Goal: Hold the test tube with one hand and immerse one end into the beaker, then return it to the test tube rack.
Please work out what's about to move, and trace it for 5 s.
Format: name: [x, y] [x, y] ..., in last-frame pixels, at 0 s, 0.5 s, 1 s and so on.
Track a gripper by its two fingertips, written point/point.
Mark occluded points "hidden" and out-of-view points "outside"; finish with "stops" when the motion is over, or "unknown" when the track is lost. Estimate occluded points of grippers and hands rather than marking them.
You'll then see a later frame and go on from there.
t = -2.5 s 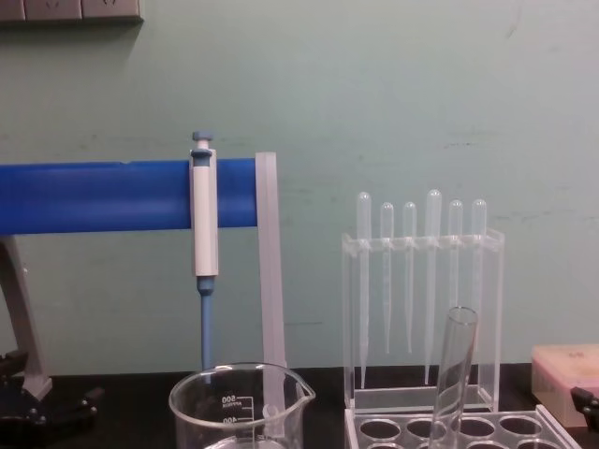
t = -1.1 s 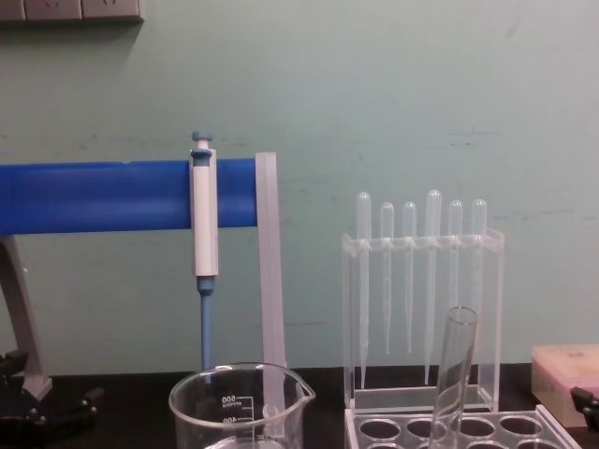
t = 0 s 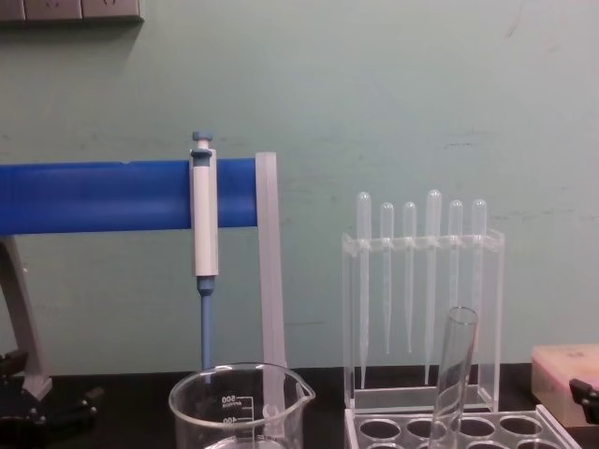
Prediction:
glass test tube: [446, 418] [446, 418] [446, 418] [446, 418] [446, 418] [446, 418] [446, 418] [446, 418] [446, 417] [446, 416] [453, 382]
robot's right gripper: [580, 391]/outside [595, 395]/outside [585, 403]/outside [523, 424]/[559, 352] [470, 418]/[506, 348] [421, 400]/[462, 342] [409, 406]/[451, 343] [409, 404]/[451, 342] [416, 391]/[443, 351] [429, 378]/[439, 363] [436, 342]/[447, 329]

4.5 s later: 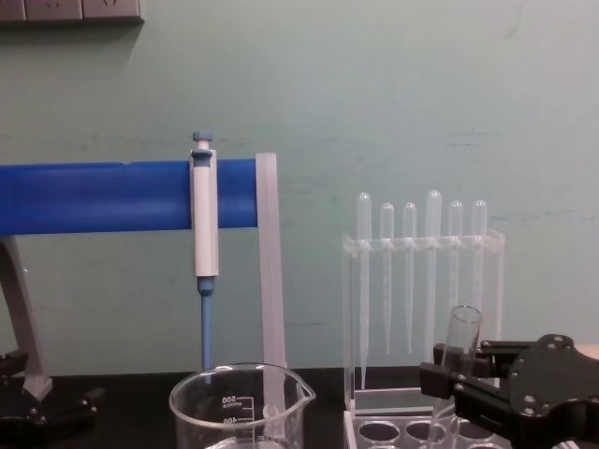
glass test tube: [446, 416] [453, 382] [453, 324] [452, 277] [442, 256] [386, 223] [307, 220] [255, 287] [252, 353] [254, 379] [253, 382]
robot's right gripper: [429, 378]/[439, 363] [436, 342]/[447, 329] [435, 273]/[446, 263] [437, 217]/[448, 210] [431, 208]/[443, 201] [372, 159]/[384, 153] [262, 149]/[275, 144] [234, 235]/[246, 227] [231, 303]/[243, 293] [234, 332]/[246, 322] [232, 339]/[245, 329]

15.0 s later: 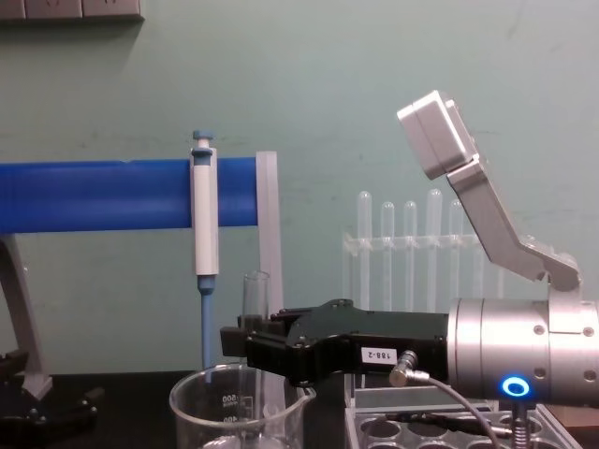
glass test tube: [252, 386] [253, 386] [246, 347] [253, 287] [305, 228] [416, 249] [467, 302] [464, 320] [449, 334] [447, 352] [448, 374]
robot's right gripper: [231, 340]/[243, 330] [231, 341]/[244, 331] [224, 297]/[237, 288] [234, 223]/[247, 217] [280, 159]/[292, 155] [400, 193]/[411, 187] [448, 244]/[459, 237] [446, 258]/[457, 251] [431, 274]/[442, 267] [428, 293]/[439, 284] [431, 320]/[442, 311]

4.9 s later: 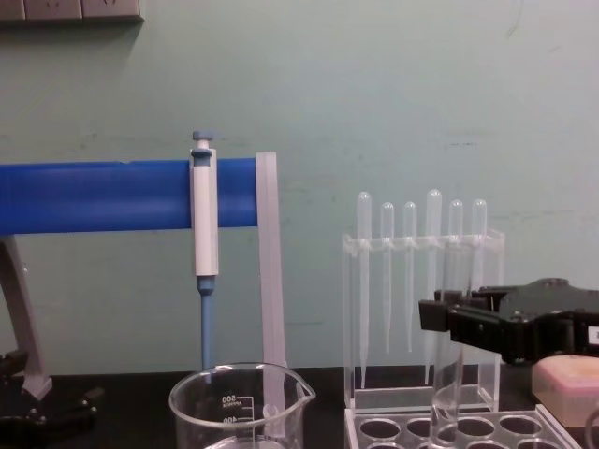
glass test tube: [448, 370] [448, 388] [444, 395] [439, 396] [453, 399] [451, 410] [450, 415] stops
robot's right gripper: [429, 315]/[440, 306] [428, 334]/[439, 325] [422, 342]/[433, 333] [418, 343]/[429, 334] [411, 346]/[432, 329] [401, 356]/[443, 322] [390, 323]/[439, 286] [397, 253]/[451, 217] [483, 221]/[550, 200] [547, 308]/outside [564, 347]/outside

